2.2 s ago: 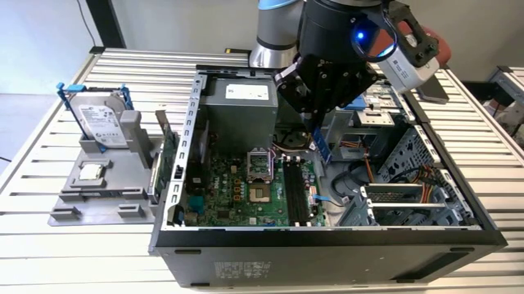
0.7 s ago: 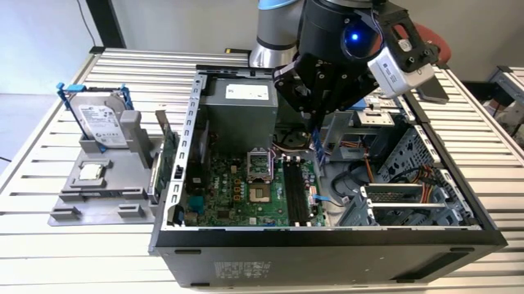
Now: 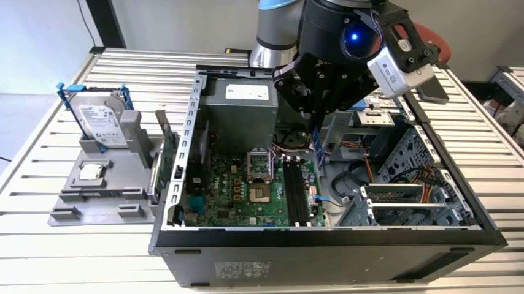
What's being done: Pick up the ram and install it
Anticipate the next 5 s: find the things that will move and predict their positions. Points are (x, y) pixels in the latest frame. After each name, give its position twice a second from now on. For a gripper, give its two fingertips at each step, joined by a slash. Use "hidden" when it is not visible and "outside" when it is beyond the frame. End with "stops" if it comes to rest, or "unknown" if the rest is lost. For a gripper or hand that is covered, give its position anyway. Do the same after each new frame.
blue RAM stick: (313, 127) (315, 128) (319, 130) (326, 132) (331, 134) (334, 136) (334, 137) (333, 138) stops
gripper: (312, 128)/(312, 128) (314, 130)/(314, 130) (320, 131)/(320, 131) (327, 133)/(327, 133) (334, 134)/(334, 134) (335, 135)/(335, 135) (334, 137)/(334, 137) (334, 138)/(334, 138) stops

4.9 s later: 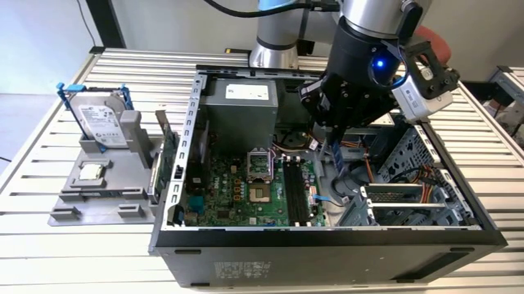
blue RAM stick: (332, 140) (332, 142) (331, 144) (330, 146) (326, 150) (321, 153) (319, 157) (318, 160) (317, 163) (315, 166) (314, 168)
gripper: (333, 140)/(333, 140) (332, 142)/(332, 142) (332, 143)/(332, 143) (330, 146)/(330, 146) (325, 149)/(325, 149) (320, 150)/(320, 150) (319, 153)/(319, 153) (317, 157)/(317, 157) (316, 160)/(316, 160) stops

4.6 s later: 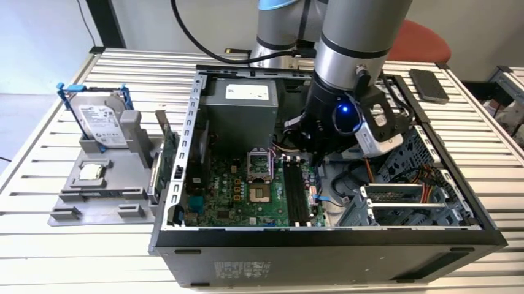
blue RAM stick: (315, 167) (314, 168) (313, 170) (311, 175) (310, 178) (309, 181) (308, 183) (308, 185) stops
gripper: (315, 163)/(315, 163) (315, 164)/(315, 164) (314, 167)/(314, 167) (312, 170)/(312, 170) (311, 175)/(311, 175) (310, 177)/(310, 177) (309, 180)/(309, 180) (308, 182)/(308, 182) (307, 185)/(307, 185) stops

